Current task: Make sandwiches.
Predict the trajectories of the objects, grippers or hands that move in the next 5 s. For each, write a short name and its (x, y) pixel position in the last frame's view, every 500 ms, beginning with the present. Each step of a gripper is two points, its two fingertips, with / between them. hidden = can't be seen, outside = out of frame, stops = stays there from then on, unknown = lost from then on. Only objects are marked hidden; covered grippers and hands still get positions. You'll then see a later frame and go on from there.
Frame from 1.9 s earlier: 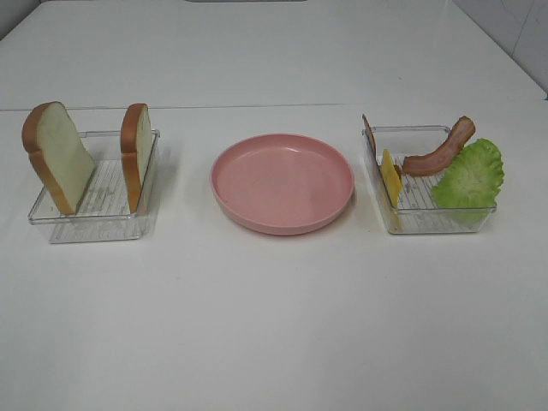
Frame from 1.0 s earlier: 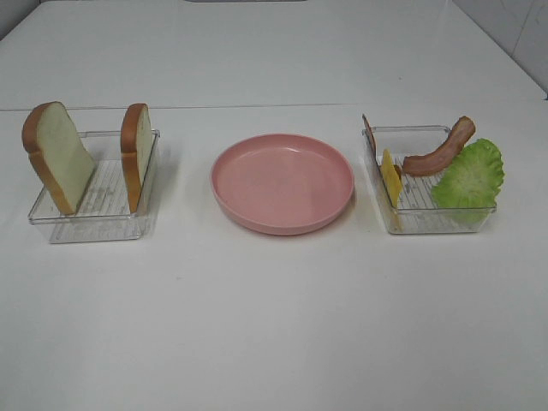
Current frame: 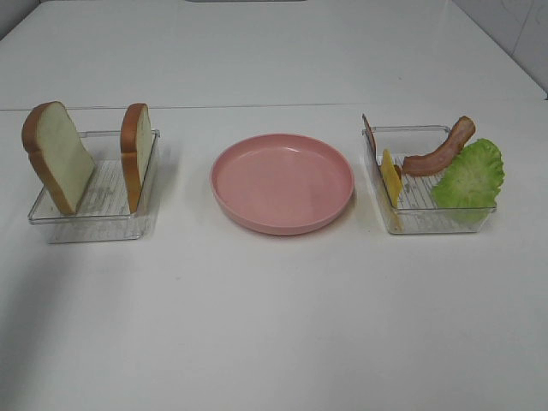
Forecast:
white bread slice: (136, 157) (136, 157) (136, 157) (136, 157) (136, 157) (165, 129) (195, 101) (236, 96) (282, 134) (286, 154) (293, 163)
left gripper: outside outside (33, 107)/(128, 105) (70, 139)/(156, 137) (97, 141)/(161, 139) (129, 110)/(179, 107) (162, 78)/(197, 76) (205, 71)/(230, 69) (253, 115)/(273, 110) (260, 136)/(279, 131) (265, 147)/(283, 141)

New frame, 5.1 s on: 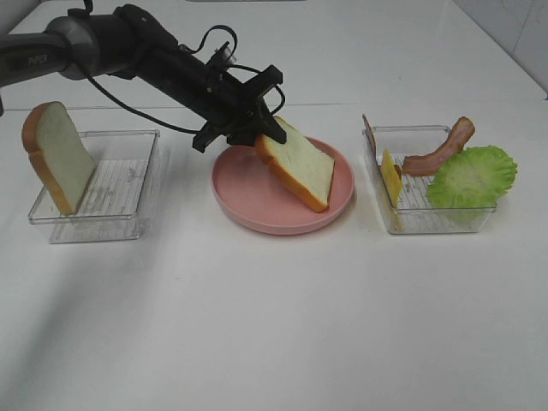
white bread slice: (295, 164) (284, 170) (279, 178) stops
left gripper: (266, 149)/(284, 142) (237, 152)/(296, 128) (227, 123)/(289, 116) (191, 74)/(260, 80) (154, 45)/(230, 59) outside outside outside outside outside outside

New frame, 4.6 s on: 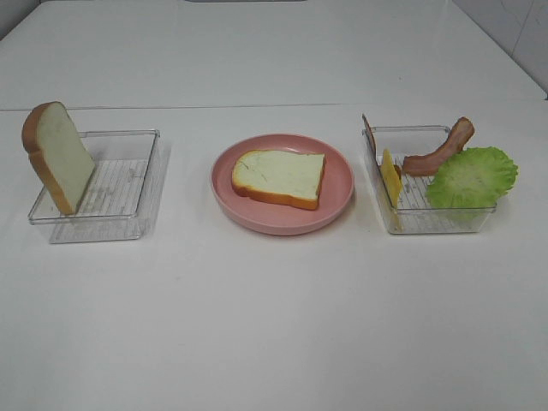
right gripper: outside outside outside outside outside (517, 189)/(546, 194) (491, 135)/(546, 140) (484, 128)/(543, 136) (462, 167)/(531, 177) (468, 179)/(514, 181) (483, 175)/(497, 172)

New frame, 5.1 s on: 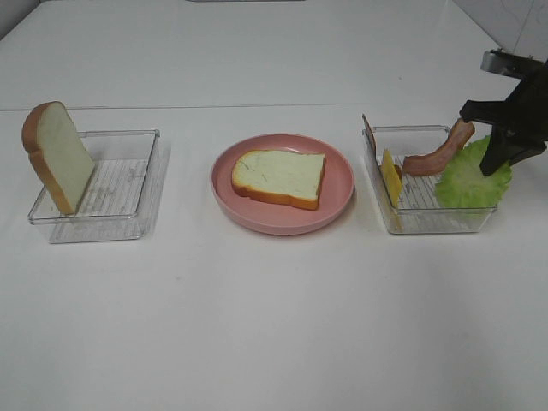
green lettuce leaf: (474, 176) (452, 132) (412, 97) (299, 104) (258, 133) (260, 161) (272, 167) (280, 169) stops
right gripper: (485, 175)/(494, 170) (458, 129)/(466, 125) (413, 94)/(420, 90) (298, 103)/(305, 98) (259, 128)/(266, 125) (262, 154)/(269, 150) (276, 160)/(293, 154) (259, 153)/(318, 136) (276, 106)/(343, 78) (314, 75)/(387, 39) (362, 61)/(439, 25)

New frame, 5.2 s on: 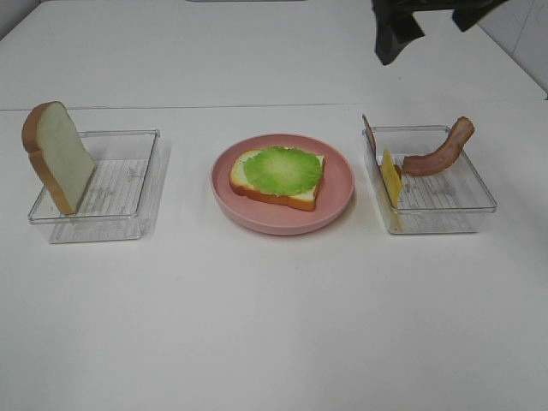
bacon strip: (442, 152) (442, 152) (442, 152) (442, 152) (442, 152) (442, 152) (442, 150) (442, 146) (472, 74) (421, 47) (330, 54)
right gripper: (384, 63)/(463, 30) (450, 49)/(516, 39) (477, 65)/(546, 67) (453, 89)/(522, 90) (450, 115)/(513, 121) (448, 134)/(496, 141) (453, 131)/(481, 134) (462, 124)/(467, 122) (481, 49)/(487, 46) (429, 17)/(435, 14) (338, 22)/(345, 19)

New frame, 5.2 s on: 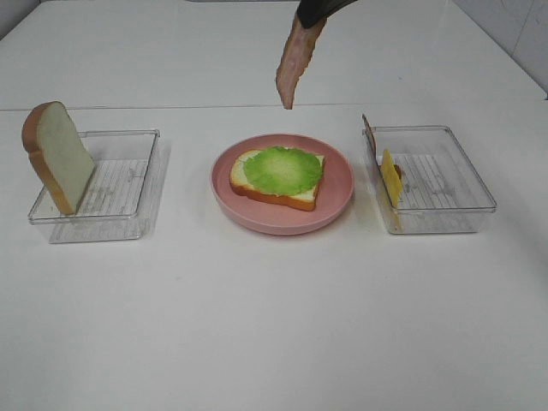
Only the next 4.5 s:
bacon strip: (297, 58) (258, 110) (258, 138) (262, 150) (271, 161) (277, 168) stops
right gripper: (304, 27)/(312, 23) (260, 85)/(268, 82) (259, 115)/(266, 112) (270, 126)/(277, 122) (285, 143)/(292, 140) (298, 139)/(315, 129) (310, 104)/(353, 76) (324, 76)/(389, 36) (352, 81)/(420, 49) (369, 84)/(438, 57)

